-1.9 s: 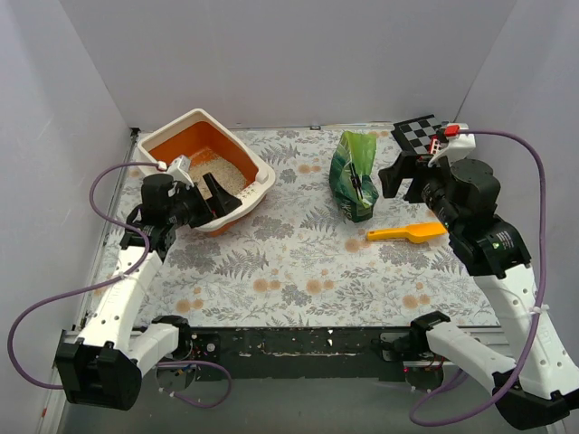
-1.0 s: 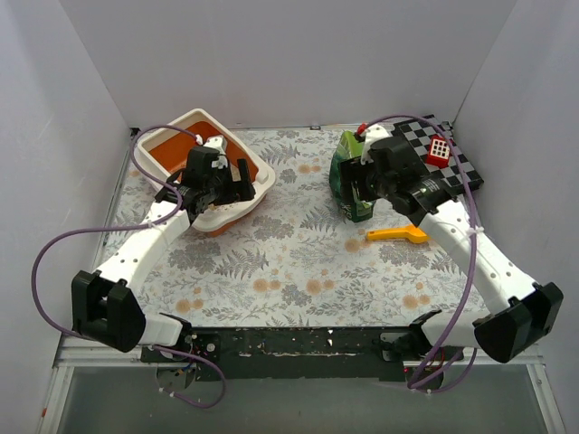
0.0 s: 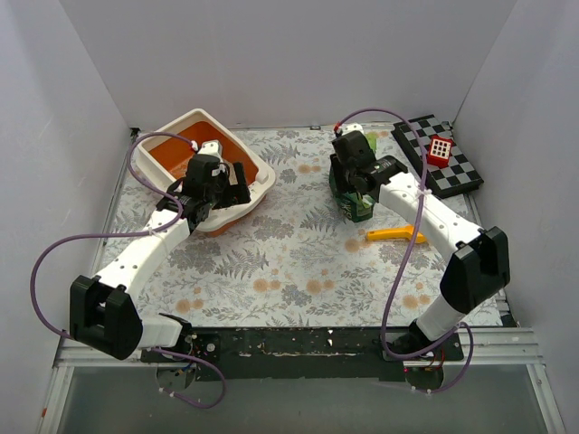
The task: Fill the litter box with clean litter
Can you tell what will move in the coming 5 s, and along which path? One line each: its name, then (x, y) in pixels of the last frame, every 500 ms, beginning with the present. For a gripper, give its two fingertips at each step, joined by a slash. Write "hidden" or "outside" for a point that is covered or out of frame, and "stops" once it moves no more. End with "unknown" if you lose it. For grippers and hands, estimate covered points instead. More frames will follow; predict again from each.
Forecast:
green litter bag: (354, 176) (354, 176) (354, 176) (354, 176) (354, 176) (354, 176) (354, 176) (354, 176) (355, 175) (353, 171) (330, 185)
black bag clip: (356, 184) hidden (390, 219) (394, 251) (398, 277) stops
robot's left gripper: (216, 197)/(248, 191) (217, 197)/(248, 191) (217, 196)/(249, 190) (225, 202)/(255, 197) (226, 209)/(256, 205) (230, 213)/(260, 209) (235, 207)/(264, 203) (238, 207)/(266, 204) (240, 208)/(268, 205) (238, 209)/(266, 206) (226, 204)/(256, 201)
robot's right gripper: (346, 184)/(362, 181) (368, 179)/(368, 178) (395, 241)/(396, 241) (398, 275)/(400, 275) (388, 236)/(409, 245) (390, 183)/(410, 194) (382, 163)/(397, 173) (371, 158)/(382, 167) (366, 152)/(371, 156) (363, 150)/(363, 150) (324, 172)/(324, 172)

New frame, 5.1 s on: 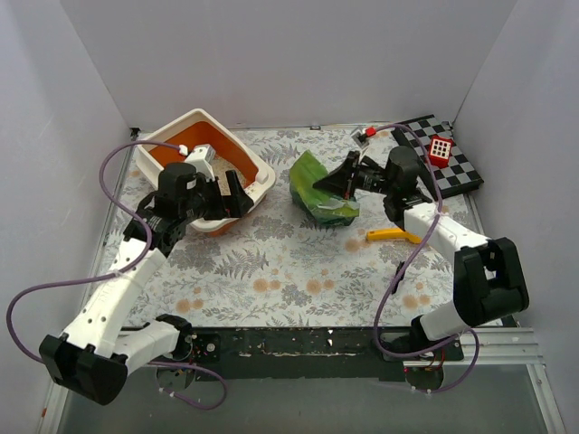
green litter bag: (322, 191) (291, 244) (289, 263) (289, 257) (289, 257) (289, 259) (289, 261) (289, 261) (288, 262) (285, 264) (280, 266)
robot's left gripper: (222, 204)/(253, 201) (215, 198)/(246, 200) (234, 214)/(256, 227) (249, 225)/(265, 243) (266, 232)/(268, 235) (267, 237)/(268, 238) (266, 241)/(266, 242) (266, 241)/(266, 242) (266, 241)/(266, 242) (267, 242)/(267, 243) (267, 234)/(268, 236)
robot's right gripper: (313, 183)/(313, 183) (287, 219)/(287, 219) (278, 230)/(278, 230) (277, 226)/(277, 226) (277, 229)/(277, 229) (300, 229)/(302, 216) (309, 233)/(309, 233) (311, 241)/(311, 241) (306, 251)/(306, 251) (303, 266)/(303, 266) (293, 268)/(296, 258)

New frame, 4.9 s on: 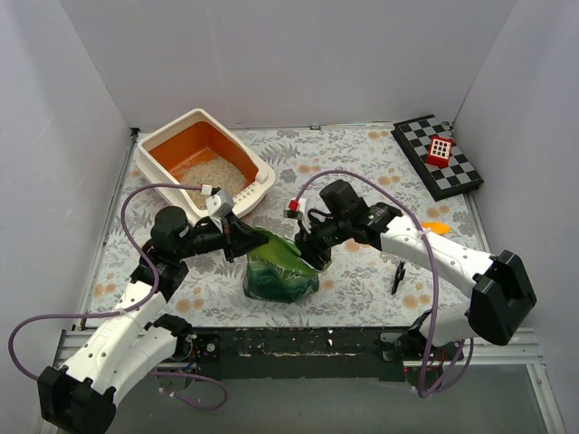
green litter bag: (281, 267) (273, 263) (261, 265) stops
yellow scoop: (408, 233) (408, 233) (408, 233) (408, 233) (408, 233) (408, 233) (408, 233) (408, 231) (406, 231) (404, 227) (398, 226)
robot's left gripper: (267, 236)/(268, 237) (266, 225)/(267, 226) (253, 232)/(254, 233) (253, 237)/(254, 238) (250, 235)/(254, 240) (237, 227)/(254, 246) (205, 206)/(233, 220) (201, 198)/(230, 213) (201, 195)/(234, 211) (216, 196)/(246, 215) (223, 188)/(251, 209)
robot's right gripper: (293, 271)/(295, 262) (281, 262)/(290, 251) (268, 264)/(278, 253) (295, 247)/(313, 234) (367, 233)/(388, 238) (381, 237)/(398, 249) (382, 235)/(398, 249) (378, 223)/(392, 237) (374, 221)/(388, 235) (380, 231)/(384, 234) (369, 236)/(374, 239)

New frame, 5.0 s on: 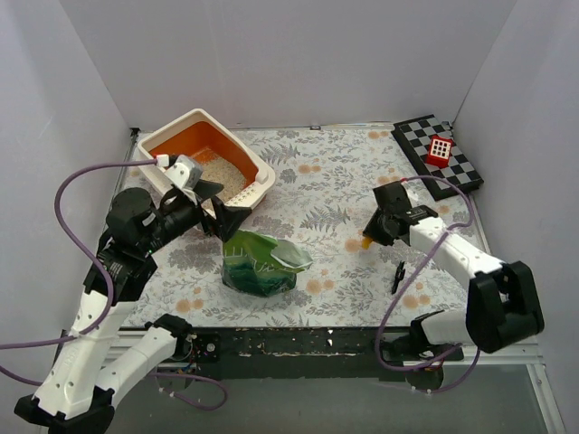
yellow scoop: (398, 226) (343, 188) (324, 226) (313, 224) (305, 225) (301, 223) (297, 213) (286, 186) (259, 174) (259, 178) (258, 179)
robot's left gripper: (224, 187)/(252, 208) (250, 180)/(269, 207) (277, 164)/(286, 191) (283, 174)/(287, 201) (285, 178)/(287, 203) (287, 191)/(287, 196) (282, 197)/(283, 200) (260, 172)/(262, 173) (235, 180)/(237, 178) (237, 183)/(238, 182) (233, 178)/(233, 176)
robot's right gripper: (367, 234)/(372, 237) (347, 228)/(351, 226) (344, 268)/(346, 264) (335, 265)/(336, 260) (327, 264)/(328, 259) (322, 260)/(323, 256) (323, 242)/(329, 232) (328, 177)/(347, 167) (326, 162)/(334, 163) (311, 168)/(316, 169) (294, 176)/(300, 178)

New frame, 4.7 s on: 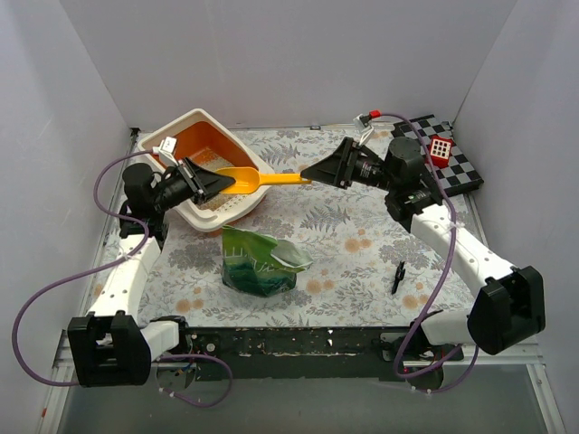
yellow scoop: (259, 180) (258, 178) (258, 177) (259, 179) (265, 182) (293, 193) (321, 204) (327, 209) (327, 217) (326, 230) (326, 243)
robot's left gripper: (234, 180)/(234, 179) (233, 178)/(234, 176) (233, 177)/(234, 176) (234, 178)/(234, 176) (233, 185)/(236, 181) (250, 207)/(256, 220) (245, 199)/(257, 220) (237, 208)/(252, 232) (242, 216)/(256, 237) (253, 236)/(254, 238) (250, 240)/(251, 241)
robot's right gripper: (302, 171)/(308, 173) (289, 178)/(295, 180) (283, 176)/(287, 177) (281, 180)/(283, 181) (289, 181)/(291, 180) (335, 189)/(339, 186) (350, 210)/(354, 208) (353, 215)/(357, 212) (351, 224)/(354, 221) (347, 233)/(350, 231) (346, 245)/(350, 243)

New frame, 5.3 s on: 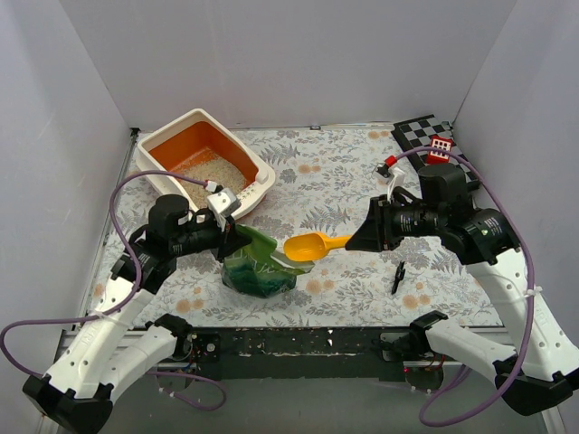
green litter bag: (263, 262) (262, 262) (260, 264) (260, 266) (259, 266) (252, 268) (252, 266) (258, 269) stops
yellow scoop: (326, 244) (323, 250) (312, 255) (295, 254) (276, 256) (267, 260) (270, 260) (286, 259) (303, 257) (317, 258) (325, 259)
robot's left gripper: (251, 239)/(252, 240) (252, 237)/(253, 238) (253, 241)/(254, 242) (253, 241)/(254, 242) (250, 240)/(251, 241) (248, 241)/(250, 242) (250, 239)/(251, 240) (251, 244)/(252, 245) (254, 243)/(255, 244) (263, 243)/(263, 245) (264, 244)/(265, 245)
robot's right gripper: (346, 245)/(350, 243) (346, 250)/(350, 248) (326, 254)/(330, 252) (307, 251)/(313, 250) (284, 262)/(289, 262) (273, 267)/(277, 266) (279, 262)/(281, 261) (295, 260)/(295, 260) (316, 257)/(316, 256) (334, 257)/(335, 257) (346, 257)/(346, 258)

